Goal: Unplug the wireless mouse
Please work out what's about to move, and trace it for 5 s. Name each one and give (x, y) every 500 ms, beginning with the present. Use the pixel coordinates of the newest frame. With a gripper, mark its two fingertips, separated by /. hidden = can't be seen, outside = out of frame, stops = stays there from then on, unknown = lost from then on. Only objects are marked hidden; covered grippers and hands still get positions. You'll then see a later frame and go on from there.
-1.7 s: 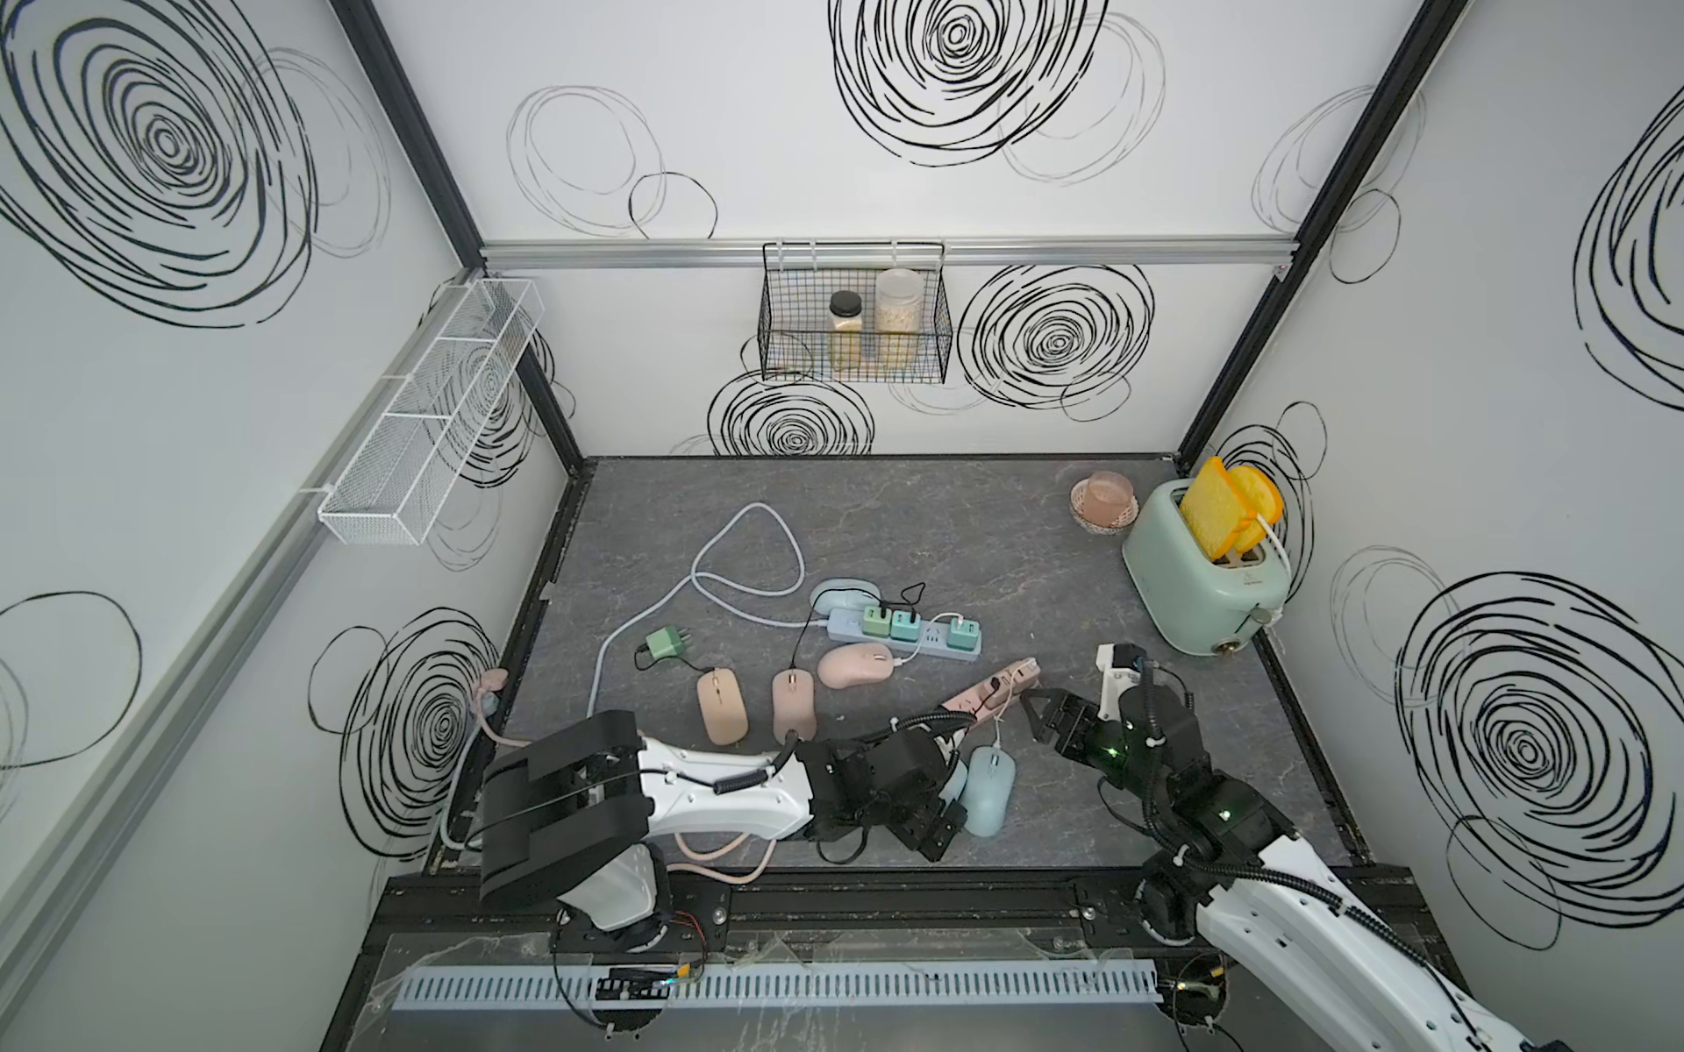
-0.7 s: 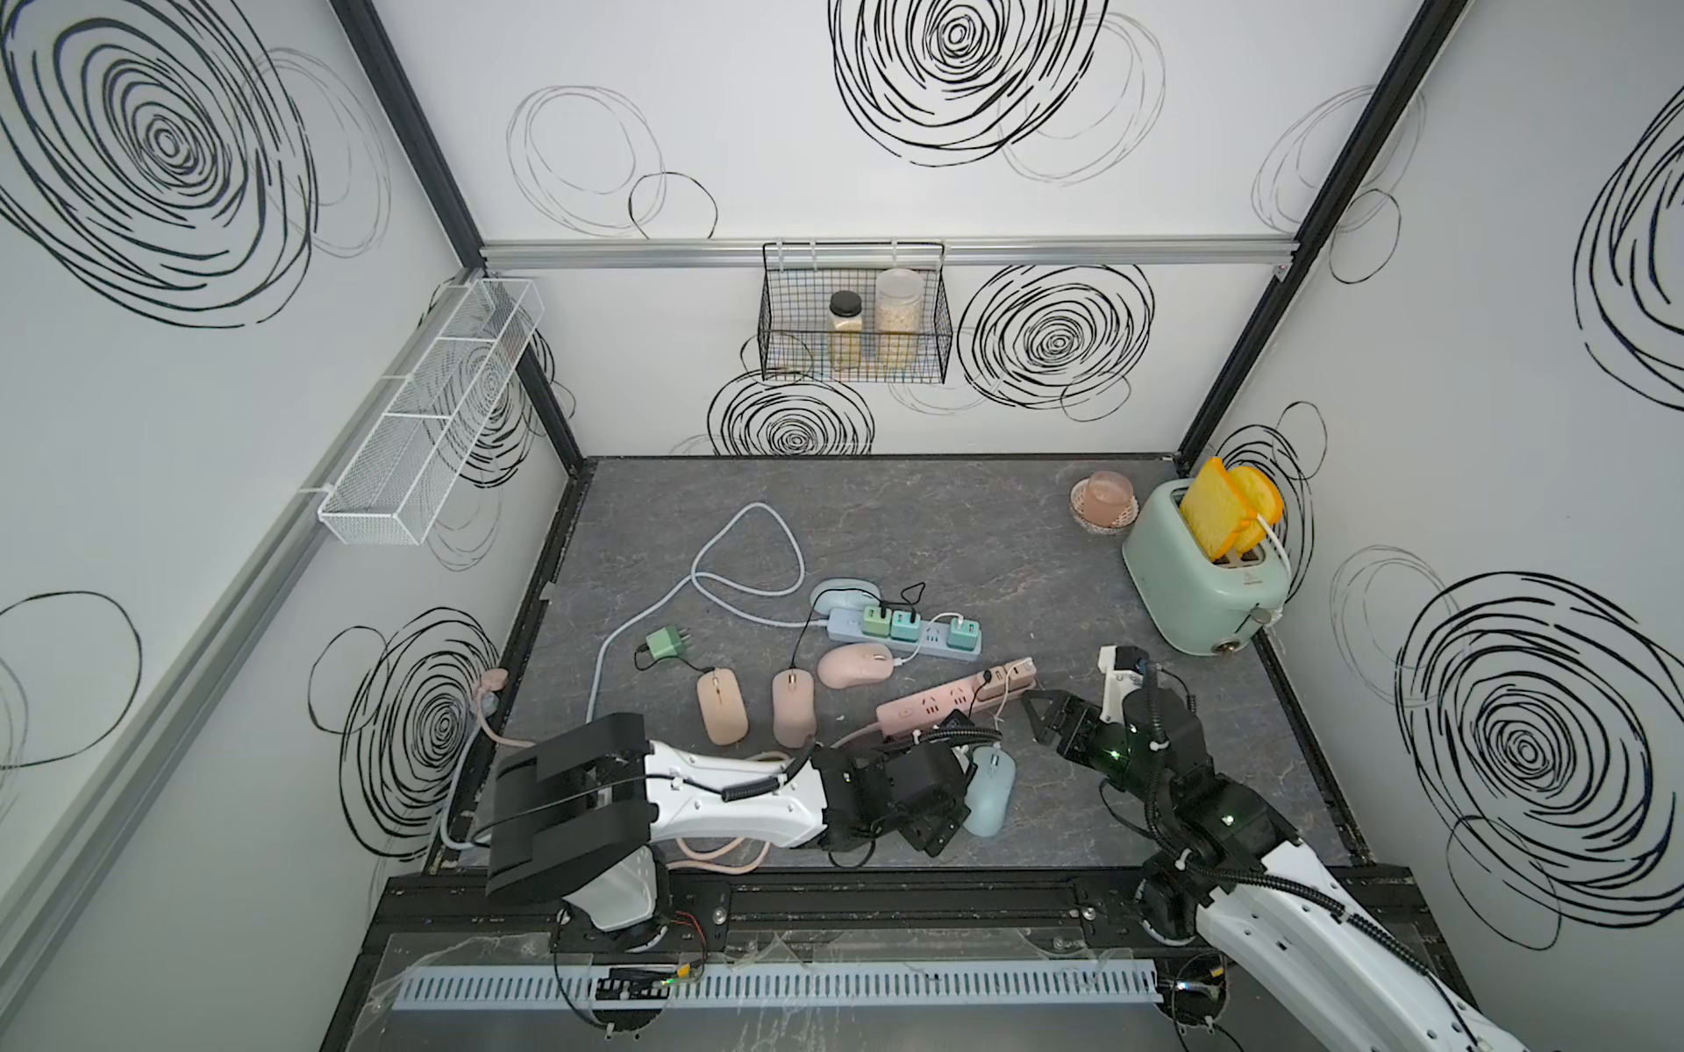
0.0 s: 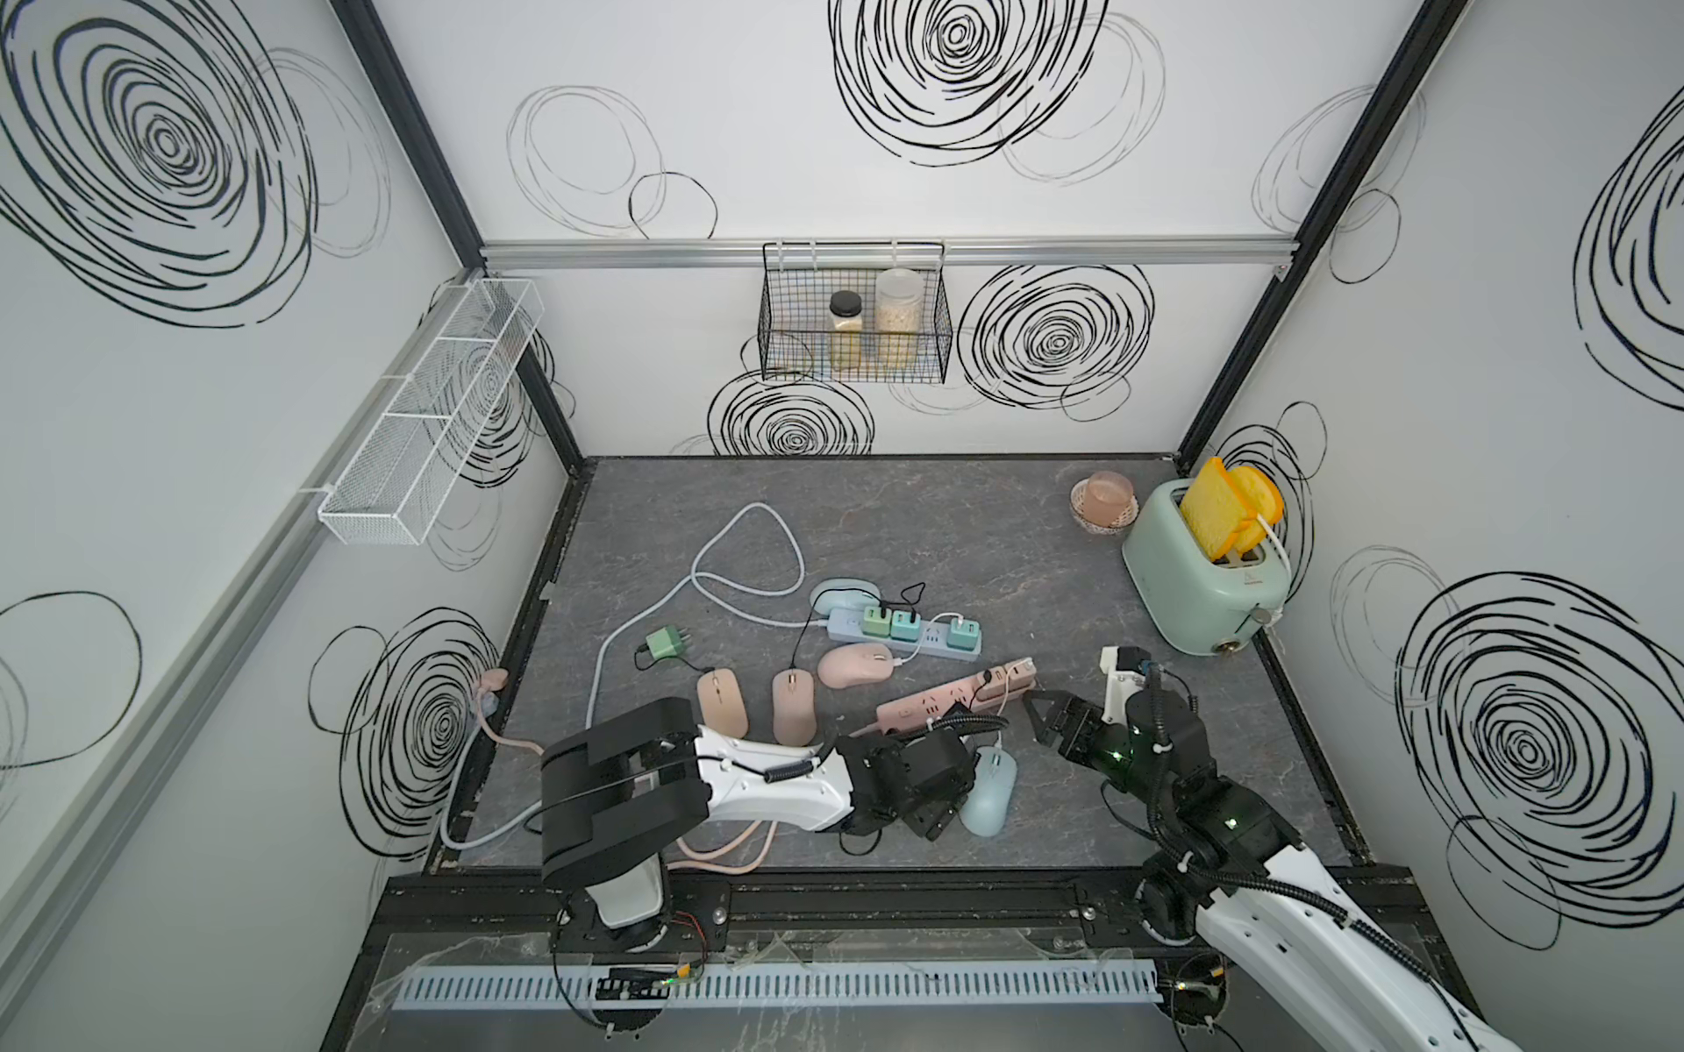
light blue mouse: hidden hidden (947, 773) (943, 758) (940, 751) (938, 751) (932, 758) (909, 771) (875, 786) (862, 787) (856, 791)
robot's left gripper: (909, 756)/(951, 798) (919, 756)/(951, 794) (914, 761)/(942, 796) (917, 746)/(948, 781) (920, 741)/(952, 773) (921, 741)/(953, 769) (918, 745)/(951, 771) (886, 767)/(919, 792) (851, 777)/(886, 797) (827, 774)/(882, 802) (839, 735)/(900, 768)
robot's right gripper: (1024, 696)/(1064, 713) (1023, 701)/(1063, 717) (1015, 703)/(1047, 715) (980, 717)/(1002, 723) (962, 715)/(979, 721) (959, 708)/(968, 712) (959, 706)/(961, 708) (962, 699)/(969, 703) (956, 701)/(988, 708) (977, 691)/(1014, 698) (1009, 672)/(1043, 685)

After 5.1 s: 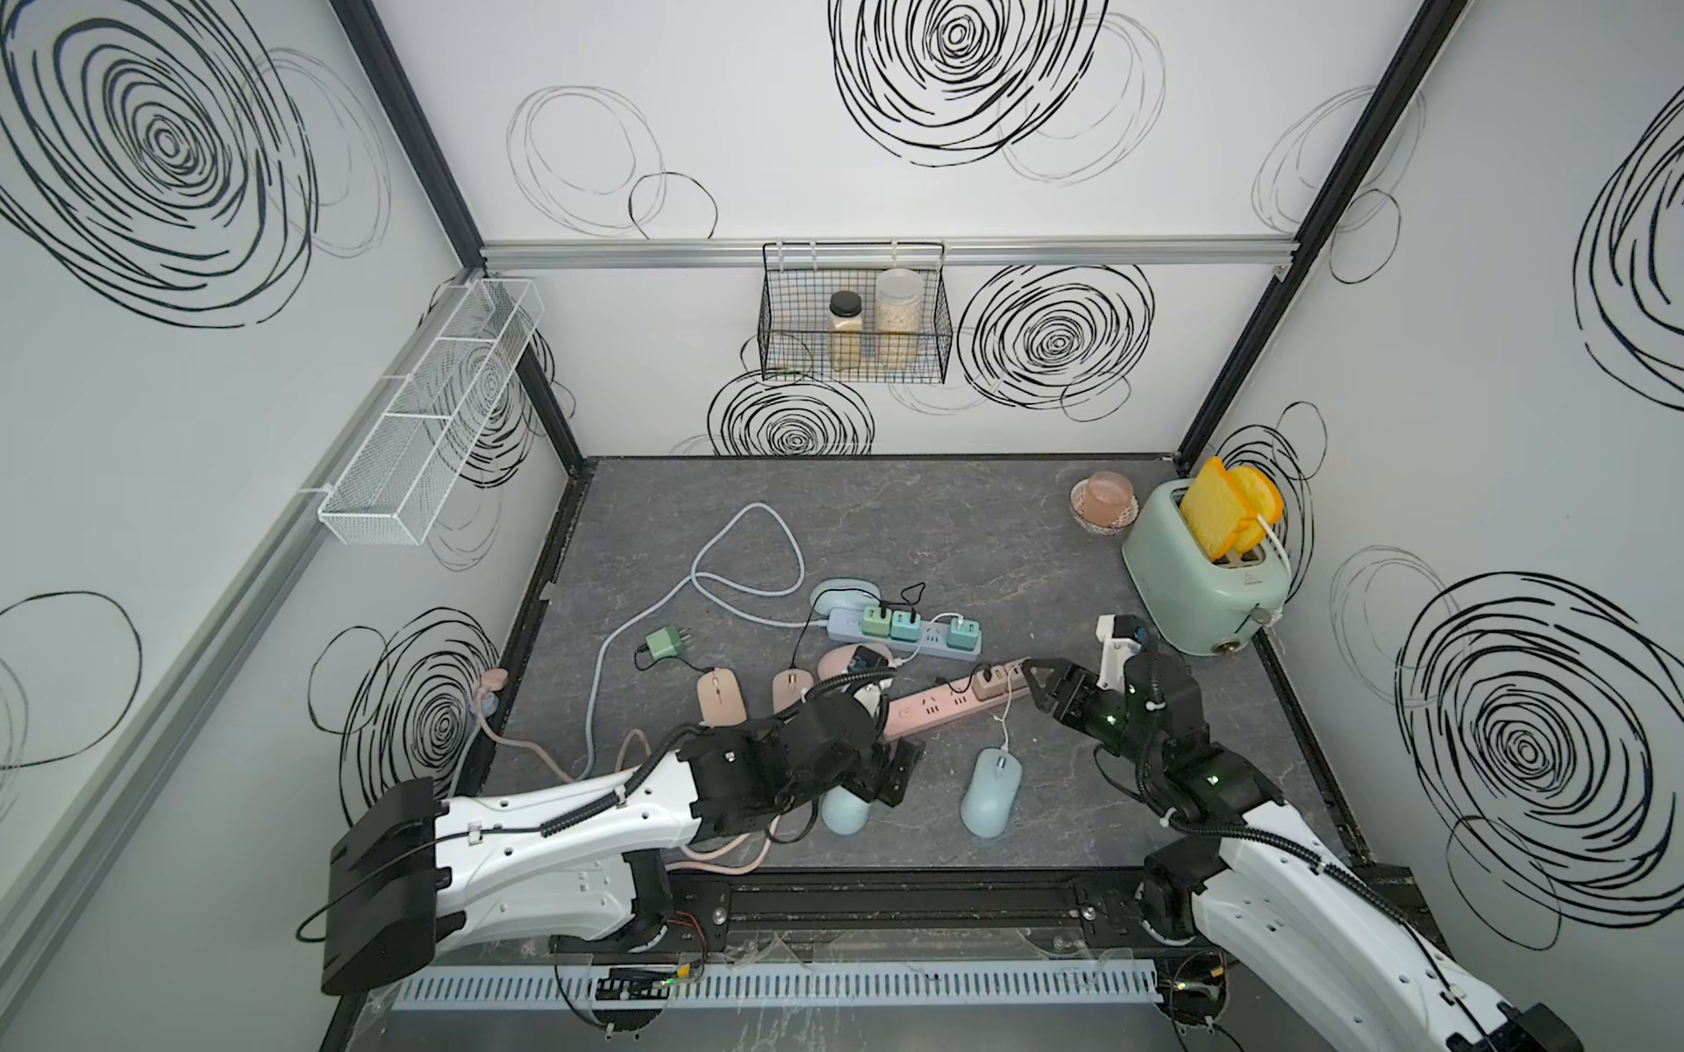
robot's left gripper: (858, 714)/(919, 748) (958, 669)/(998, 710) (973, 670)/(997, 704) (979, 671)/(998, 702) stops

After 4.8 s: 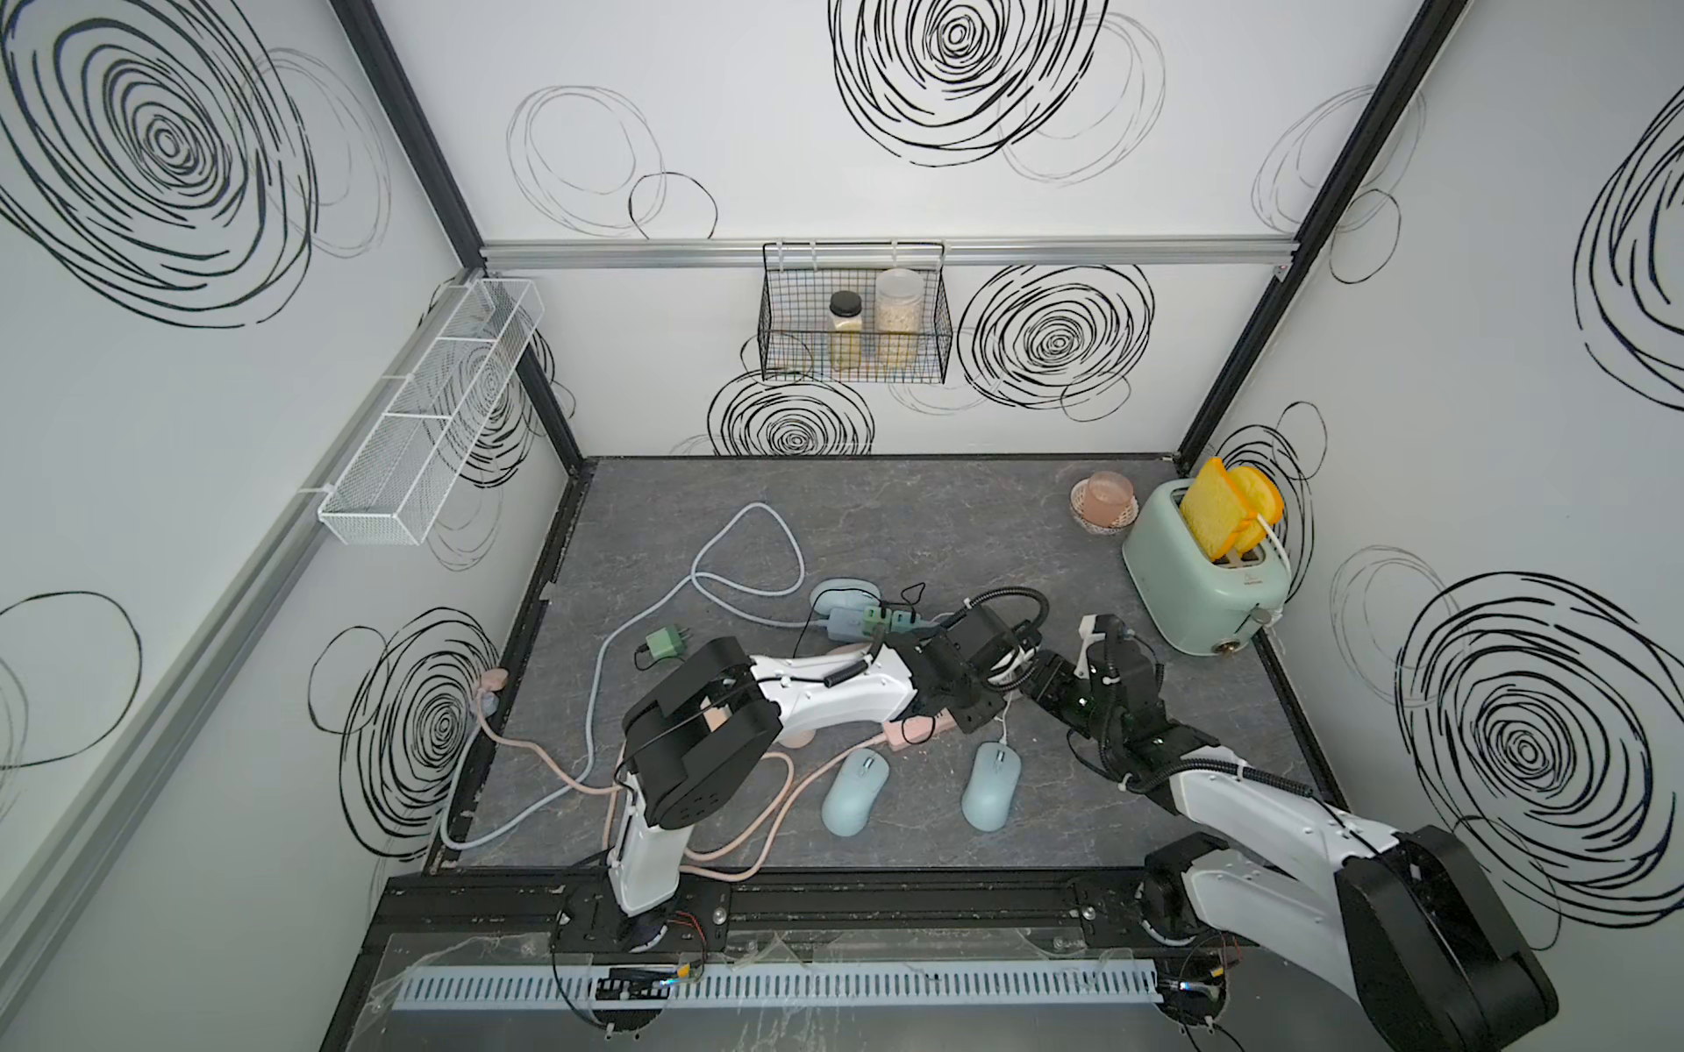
pink charger with black cable: hidden hidden hidden hidden hidden hidden hidden (1033, 689) (1065, 718) (1097, 746) (1110, 757)
robot's left gripper: (983, 681)/(994, 696) (983, 686)/(994, 702) (977, 675)/(989, 688) (982, 682)/(993, 699) (985, 664)/(998, 679) (995, 611)/(1010, 624) (959, 603)/(976, 612) (1032, 727)/(1046, 742) (1107, 770)/(1121, 783) (1092, 750)/(1119, 773) (1067, 727)/(1109, 759)
robot's right gripper: (1013, 667)/(1040, 685) (1010, 669)/(1037, 687) (1010, 666)/(1036, 684) (1008, 667)/(1034, 685) (1007, 668)/(1034, 686) (1008, 669)/(1044, 694) (1007, 675)/(1050, 694) (1101, 594)/(1141, 626) (1117, 601)/(1158, 633) (1129, 609)/(1174, 644) (1125, 609)/(1171, 645)

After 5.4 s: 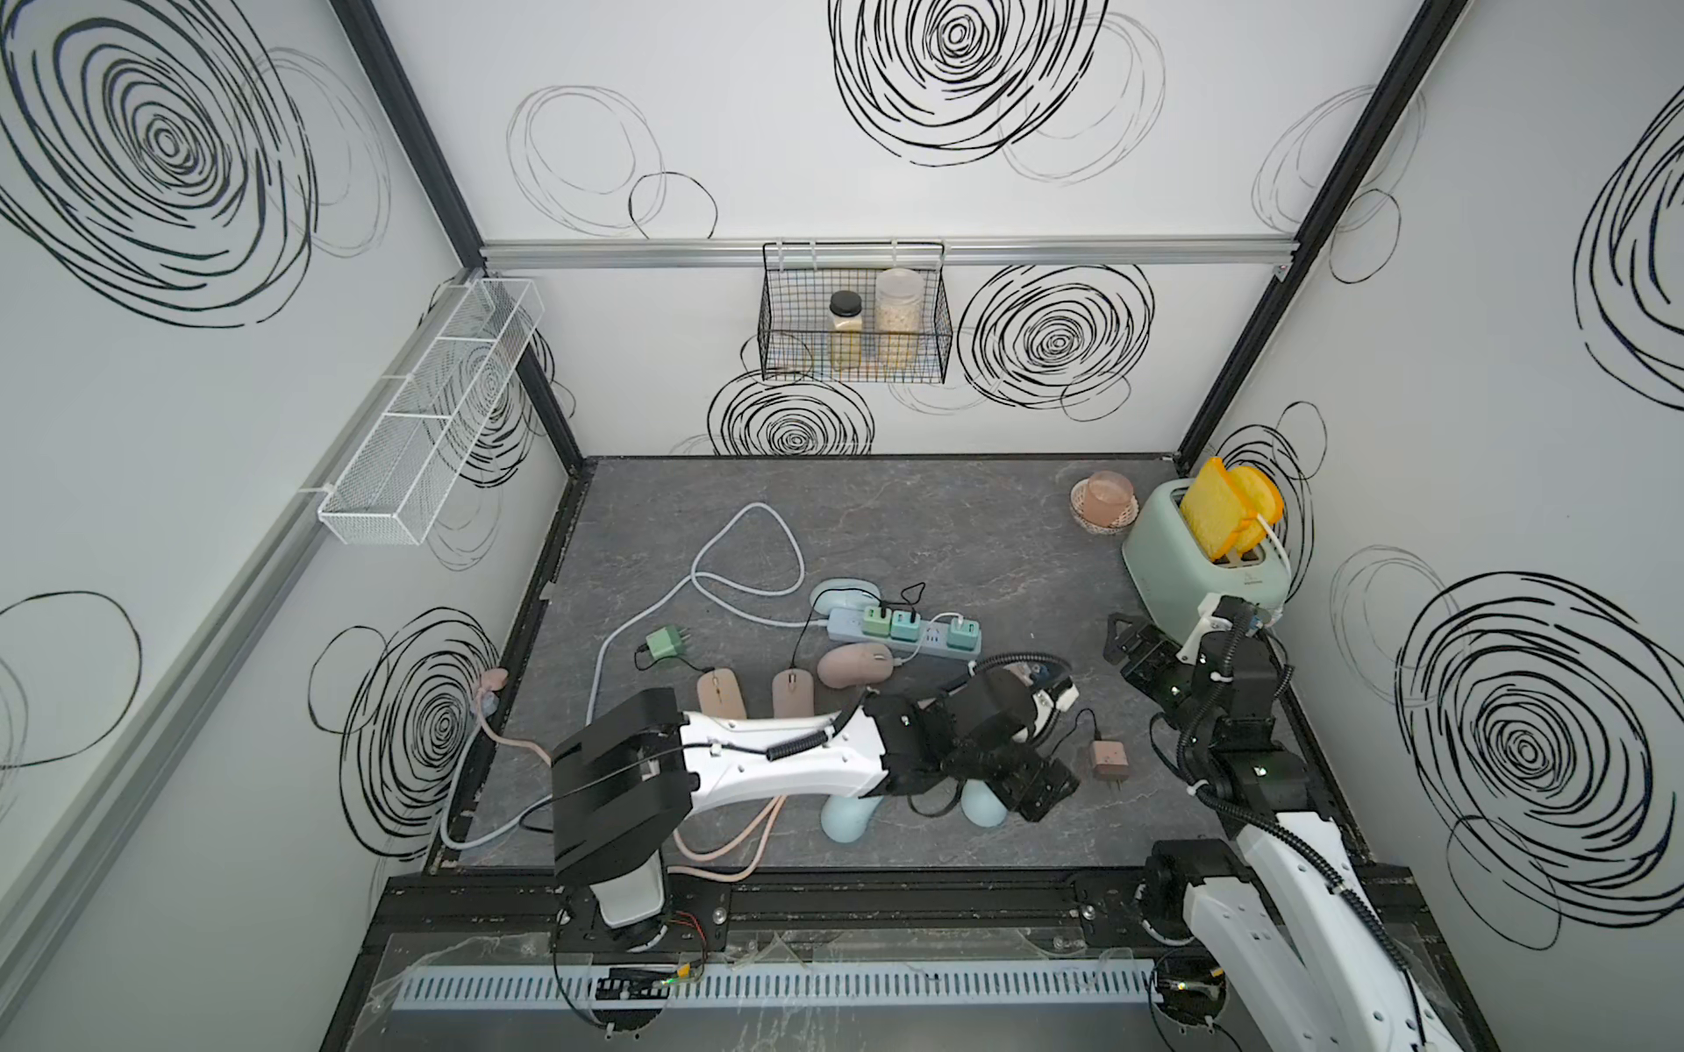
robot's left gripper: (1028, 737)/(1074, 783) (991, 758)/(1044, 811) (979, 753)/(1034, 803) (945, 755)/(998, 802) (957, 752)/(997, 795) (957, 761)/(986, 794) (958, 758)/(987, 794) (964, 748)/(995, 781) (963, 745)/(996, 775) (963, 751)/(996, 781) (965, 758)/(998, 788)
robot's right gripper: (1112, 617)/(1158, 650) (1108, 623)/(1154, 656) (1106, 627)/(1152, 659) (1102, 633)/(1148, 665) (1081, 651)/(1123, 678) (1033, 680)/(1073, 696) (1021, 697)/(1044, 708) (1000, 699)/(1015, 707) stops

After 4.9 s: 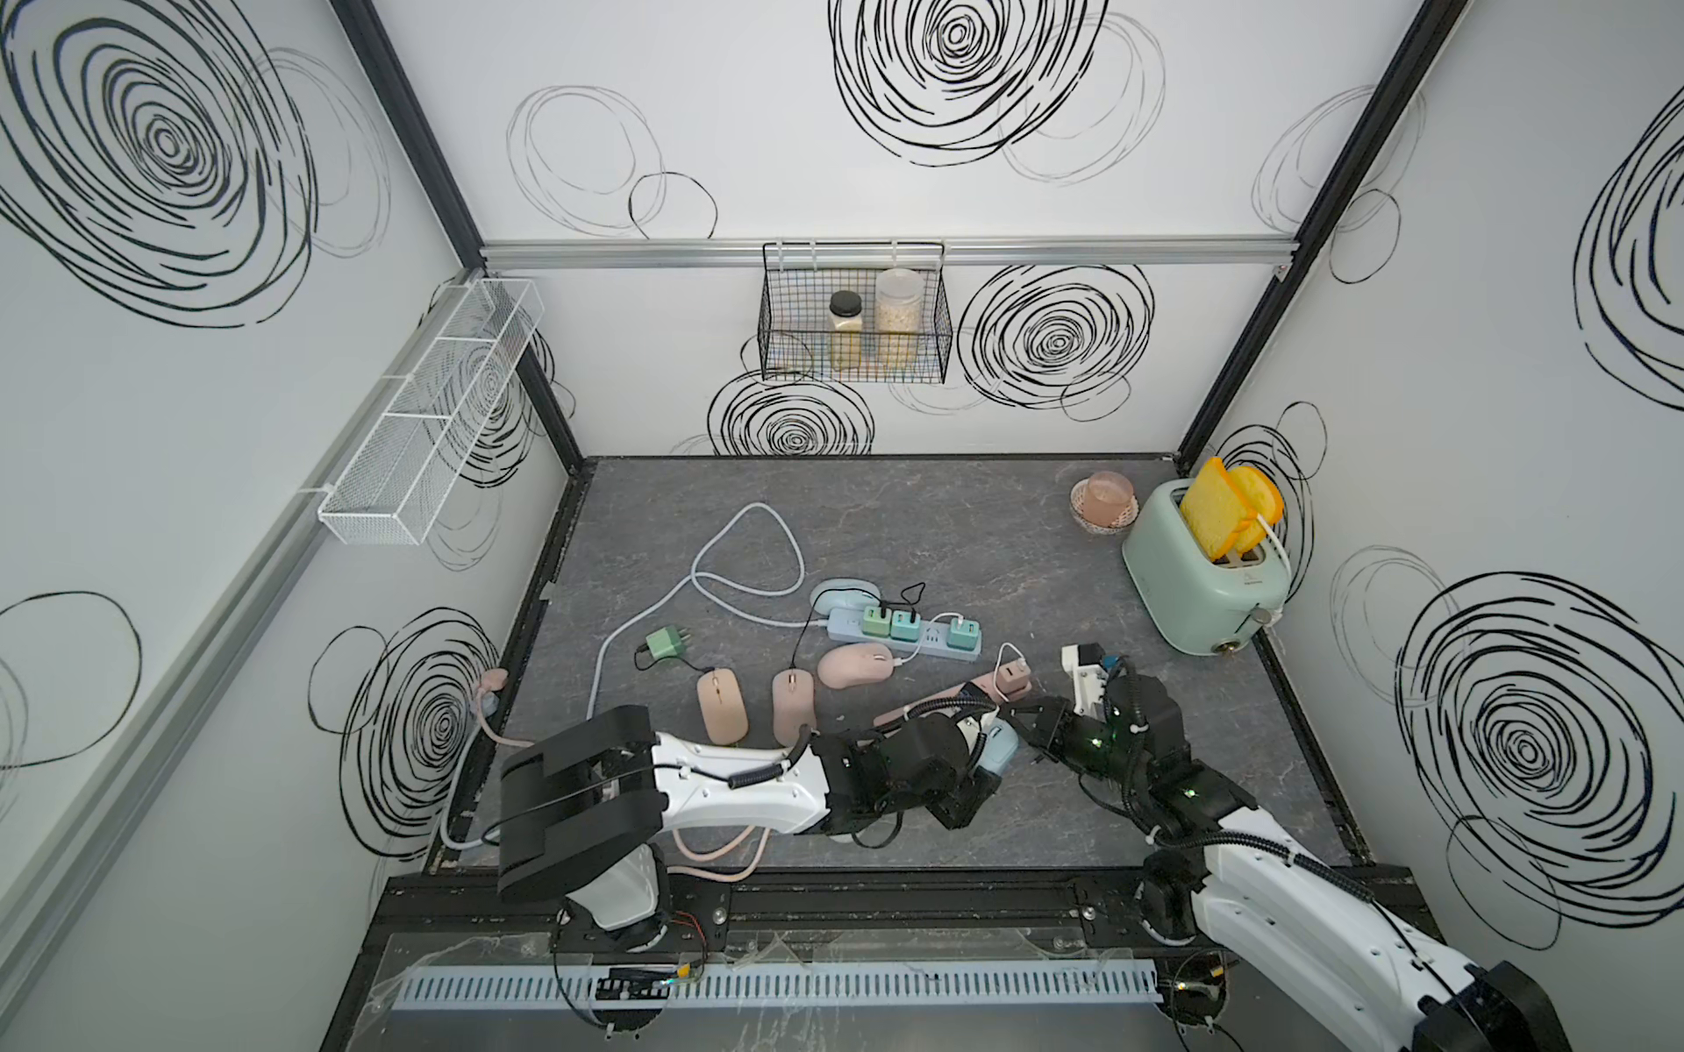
light blue mouse: (989, 752) (981, 776) (960, 800) stops
robot's left gripper: (964, 757)/(997, 787) (966, 764)/(998, 794) (934, 796)/(963, 828) (934, 785)/(975, 826) (930, 729)/(984, 775) (961, 673)/(1012, 714) (1006, 656)/(1043, 699) (1009, 666)/(1032, 698) stops
robot's right gripper: (1002, 707)/(1005, 709) (1009, 712)/(1012, 713) (1017, 689)/(1019, 691) (1011, 702)/(1045, 721) (1019, 675)/(1065, 692) (1032, 660)/(1085, 678) (1067, 667)/(1111, 693) (1063, 673)/(1105, 699) (1056, 682)/(1094, 705) (1039, 692)/(1065, 705) (1027, 683)/(1052, 696)

